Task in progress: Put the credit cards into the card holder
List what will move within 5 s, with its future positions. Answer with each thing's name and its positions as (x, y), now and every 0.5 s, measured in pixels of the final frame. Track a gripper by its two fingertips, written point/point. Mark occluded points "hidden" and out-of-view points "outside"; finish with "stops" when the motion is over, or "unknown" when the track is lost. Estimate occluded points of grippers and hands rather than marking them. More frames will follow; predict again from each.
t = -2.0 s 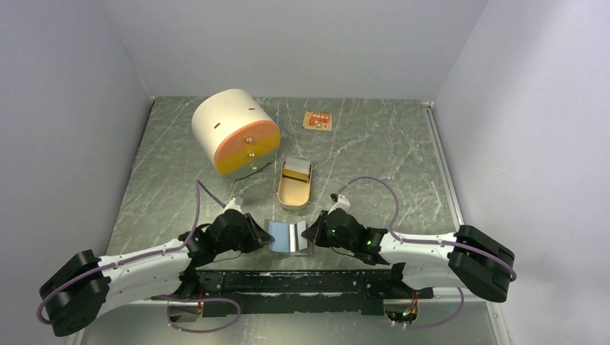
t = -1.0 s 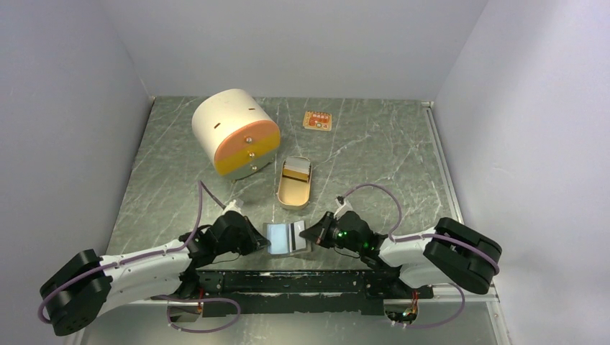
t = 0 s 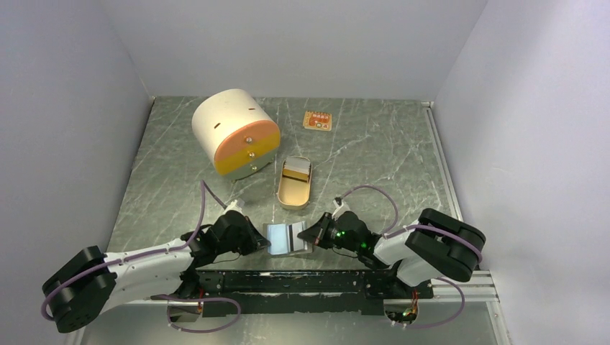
robot's left gripper: (269, 242)/(269, 242) (271, 243)/(271, 243) (272, 243)/(272, 243) (272, 243)/(272, 243) (273, 243)/(273, 243) (273, 242)/(273, 242) (273, 242)/(273, 242) (275, 239)/(275, 239) (278, 241)/(278, 241) stops
robot's right gripper: (299, 234)/(299, 234) (299, 235)/(299, 235) (299, 234)/(299, 234) (299, 235)/(299, 235) (296, 233)/(302, 235) (291, 238)/(297, 239) (286, 236)/(292, 237) (288, 239)/(292, 239) stops

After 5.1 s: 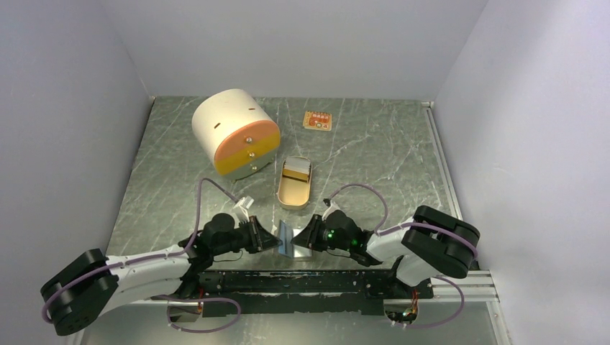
robot's left gripper: (282, 242)/(282, 242) (284, 240)/(285, 240) (288, 239)/(289, 239) (294, 237)/(294, 237) (293, 236)/(293, 236) (291, 236)/(291, 236) (279, 241)/(282, 241) stops
robot's right gripper: (291, 240)/(294, 241) (291, 239)/(295, 240) (292, 239)/(296, 240) (295, 236)/(302, 238) (303, 229)/(310, 231) (303, 221)/(311, 222) (299, 222)/(306, 221) (297, 224)/(305, 222) (297, 188)/(310, 182) (293, 181)/(303, 167) (297, 176)/(305, 163)

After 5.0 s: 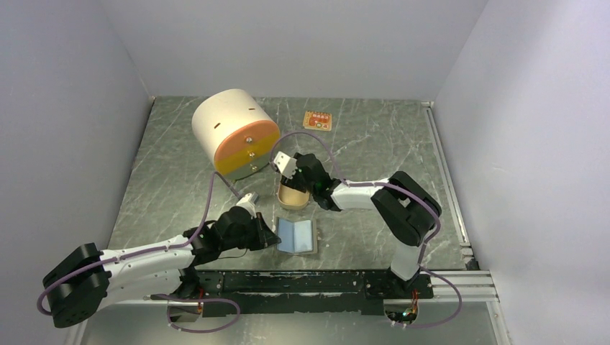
gold card with black stripe: hidden hidden hidden hidden (292, 178) (291, 193) (292, 223) (299, 229) (300, 232) (296, 235) (295, 235)
robot's right gripper: (297, 176)/(305, 163) (298, 172)/(304, 163) (299, 168)/(302, 163) (299, 170)/(299, 169) (294, 172)/(294, 172) (294, 192)/(294, 192) (297, 227)/(297, 227) (306, 234)/(306, 234) (304, 235)/(304, 235) stops

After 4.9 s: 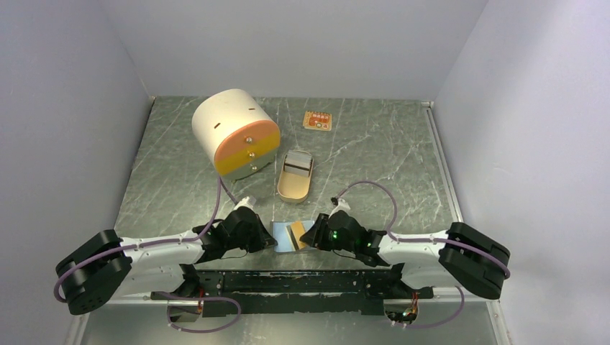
robot's right gripper: (301, 238)/(307, 239) (300, 239)/(301, 240) (295, 240)/(301, 241) (294, 238)/(301, 239) (289, 239)/(296, 239) (287, 239)/(293, 239) (290, 238)/(295, 238) (299, 236)/(302, 236) stops

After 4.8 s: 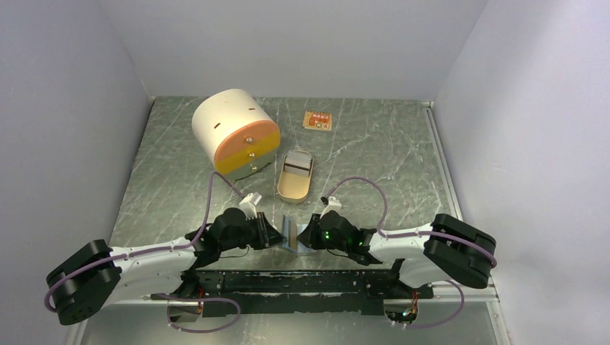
robot's right gripper: (298, 237)/(301, 237) (297, 237)/(300, 237) (297, 237)/(300, 237) (298, 237)/(302, 237) (303, 232)/(313, 233) (308, 233)/(311, 233) (307, 234)/(309, 234) (306, 234)/(308, 234) (306, 230)/(311, 230) (306, 234)/(309, 234) (303, 234)/(305, 234)

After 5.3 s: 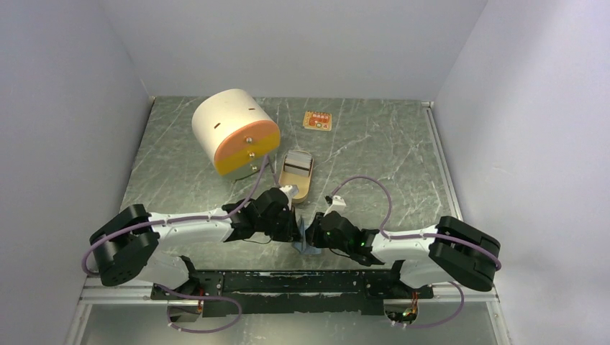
robot's left gripper: (302, 240)/(302, 240) (307, 240)/(307, 240) (305, 239)/(305, 239) (289, 241)/(292, 241) (286, 241)/(289, 241) stops
robot's right gripper: (302, 234)/(305, 234) (311, 230)/(319, 231) (317, 220)/(328, 220) (309, 191)/(327, 187) (294, 179)/(307, 165) (294, 177)/(304, 161) (295, 175)/(305, 158) (297, 172)/(307, 154) (298, 168)/(306, 154) (302, 163)/(307, 154) (303, 158)/(304, 156)

